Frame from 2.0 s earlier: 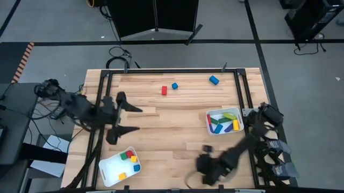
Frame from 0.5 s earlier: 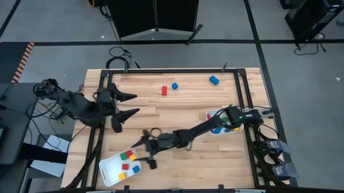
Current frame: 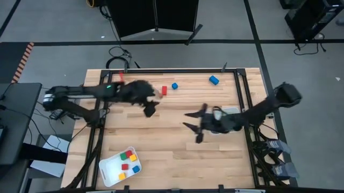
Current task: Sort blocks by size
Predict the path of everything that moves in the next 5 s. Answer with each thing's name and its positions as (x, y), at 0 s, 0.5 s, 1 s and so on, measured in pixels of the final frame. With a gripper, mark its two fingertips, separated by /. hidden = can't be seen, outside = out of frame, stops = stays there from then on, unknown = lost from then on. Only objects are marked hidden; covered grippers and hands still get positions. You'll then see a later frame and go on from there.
long red block: (164, 91) (164, 91) (164, 91) (164, 91) (164, 91) hidden (212, 113) (222, 119) (225, 122) stops
robot's left gripper: (155, 95)/(159, 102) (156, 86)/(162, 90) (160, 86)/(169, 91) (162, 89)/(169, 93) (165, 92)/(168, 95) (190, 103)/(192, 106) (214, 111)/(215, 115) (217, 107)/(221, 115) (188, 86)/(193, 91) (172, 78)/(179, 84) (176, 72)/(182, 77)
robot's right gripper: (182, 123)/(184, 115) (195, 122)/(198, 114) (195, 121)/(198, 112) (196, 119)/(199, 111) (197, 119)/(199, 111) (209, 119)/(212, 111) (216, 123)/(219, 115) (216, 123)/(219, 115) (214, 121)/(217, 113) (212, 119)/(215, 111) (206, 99)/(211, 94)

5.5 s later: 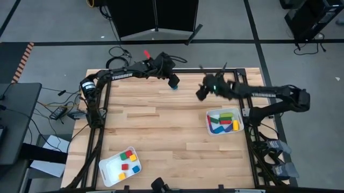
small blue cube: (175, 87) (175, 87) (175, 87) (175, 87) hidden hidden hidden (176, 84) hidden hidden (132, 153)
large blue block: hidden hidden hidden hidden (212, 102) (216, 121) (215, 124) stops
robot's left gripper: (172, 72)/(177, 78) (170, 77)/(175, 82) (171, 77)/(176, 83) (171, 77)/(177, 82) (172, 78)/(177, 83) (173, 82)/(179, 87) (172, 82)/(176, 88) (174, 84)/(178, 89) (172, 82)/(174, 86) (159, 112)/(160, 117) (132, 155)/(132, 160)
robot's right gripper: (198, 85)/(202, 82) (207, 81)/(214, 76) (209, 84)/(216, 79) (207, 84)/(210, 82) (210, 105)/(213, 101) (218, 122)/(223, 118) (213, 130)/(219, 121) (210, 131)/(216, 122) (209, 131)/(214, 122) (203, 130)/(208, 120) (199, 127)/(203, 117)

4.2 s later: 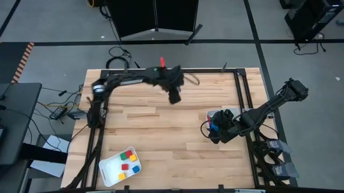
small blue cube: hidden (134, 148) (129, 159) (128, 166) (128, 167) (128, 167) (128, 167) (128, 167) (128, 167) (128, 167) hidden
robot's left gripper: (175, 88)/(177, 92) (143, 134)/(144, 139) (128, 159)/(129, 166) (143, 147)/(143, 154) (158, 133)/(158, 133) (144, 116)/(144, 117) (139, 113)/(139, 113) (140, 109)/(140, 109) (136, 106)/(136, 106) (138, 110)/(138, 110) (138, 110)/(138, 110)
robot's right gripper: (207, 130)/(213, 121) (200, 129)/(204, 119) (199, 127)/(203, 117) (196, 132)/(197, 123) (197, 126)/(197, 125) (213, 119)/(213, 119) (217, 117)/(217, 117) (216, 119)/(216, 119) (216, 119)/(216, 119) (213, 119)/(213, 119) (212, 120)/(212, 119)

